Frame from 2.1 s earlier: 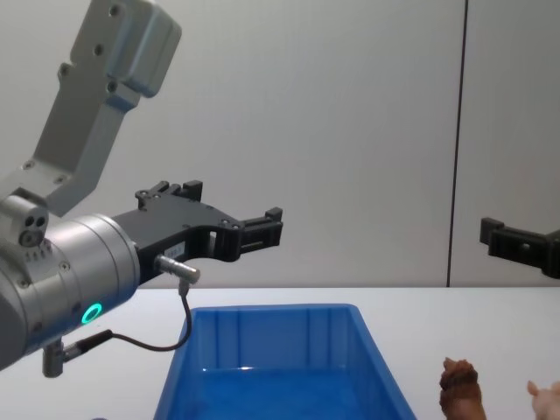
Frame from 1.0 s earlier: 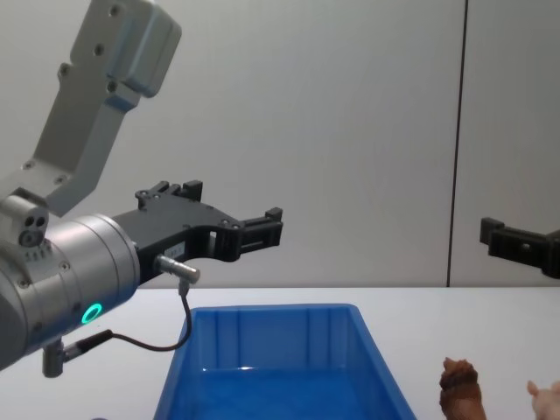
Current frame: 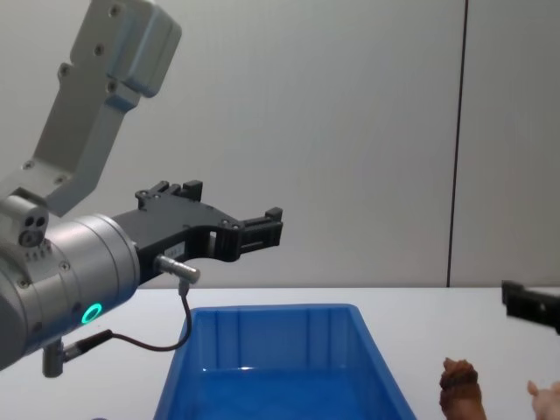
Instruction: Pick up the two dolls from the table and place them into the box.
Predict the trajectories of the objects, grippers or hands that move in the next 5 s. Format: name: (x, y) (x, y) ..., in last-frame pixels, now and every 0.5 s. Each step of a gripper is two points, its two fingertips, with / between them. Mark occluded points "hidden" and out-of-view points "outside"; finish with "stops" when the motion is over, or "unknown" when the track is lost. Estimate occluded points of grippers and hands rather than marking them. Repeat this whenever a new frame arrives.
pink toy pig: (552, 409) (552, 409) (552, 409) (552, 409) (546, 392) (511, 326) (432, 292) (330, 326) (227, 418) stops
right gripper: (509, 297)/(558, 283) (524, 366)/(558, 354) (527, 418)/(558, 407) outside (538, 418)/(558, 416) (496, 351)/(528, 342) (415, 315)/(447, 306) (331, 316)/(373, 304) (272, 326)/(340, 309) (321, 312)/(395, 292) (390, 309)/(471, 287)

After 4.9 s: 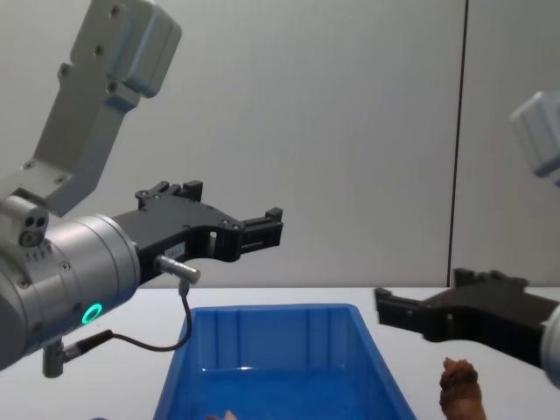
brown toy lion: (463, 401) (463, 401) (463, 401) (463, 401) (463, 401) (459, 396) (447, 357) (403, 305) (302, 384) (280, 410) (280, 410)
right gripper: (382, 304)/(462, 283) (422, 325)/(508, 305) (428, 363)/(517, 348) (424, 397)/(513, 385) (430, 417)/(499, 414) (440, 418)/(482, 418) (434, 384)/(467, 377) (391, 333)/(424, 325) (326, 327)/(375, 317) (323, 323)/(396, 312) (384, 304)/(467, 292)

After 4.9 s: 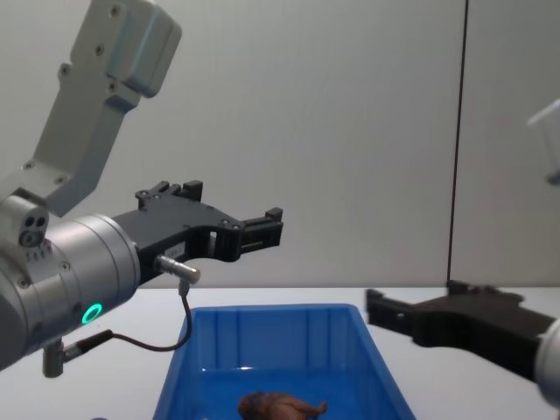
blue toy figure: (99, 418) (99, 418) (99, 418) (99, 418) (99, 418) (99, 418) (99, 418) (95, 418) (91, 418) (95, 409) (123, 346)
left gripper: (194, 195)/(275, 225) (188, 197)/(269, 226) (144, 214)/(227, 241) (91, 252)/(177, 277) (61, 305)/(145, 329) (46, 356)/(127, 382) (40, 396)/(120, 415) (55, 414)/(114, 418) (69, 418)/(103, 418) (79, 402)/(106, 407) (104, 332)/(135, 340)
right gripper: (374, 305)/(455, 294) (425, 297)/(514, 286) (447, 294)/(539, 283) (453, 293)/(546, 282) stops

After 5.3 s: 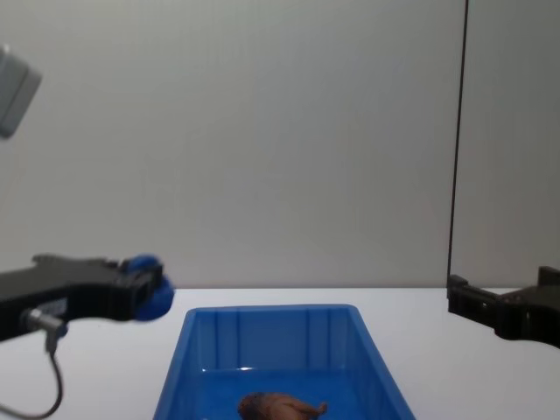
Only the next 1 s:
blue toy figure: (147, 289) (217, 284) (248, 375)
left gripper: (126, 274)/(157, 280) (197, 217)/(239, 227) (247, 192)/(317, 206)

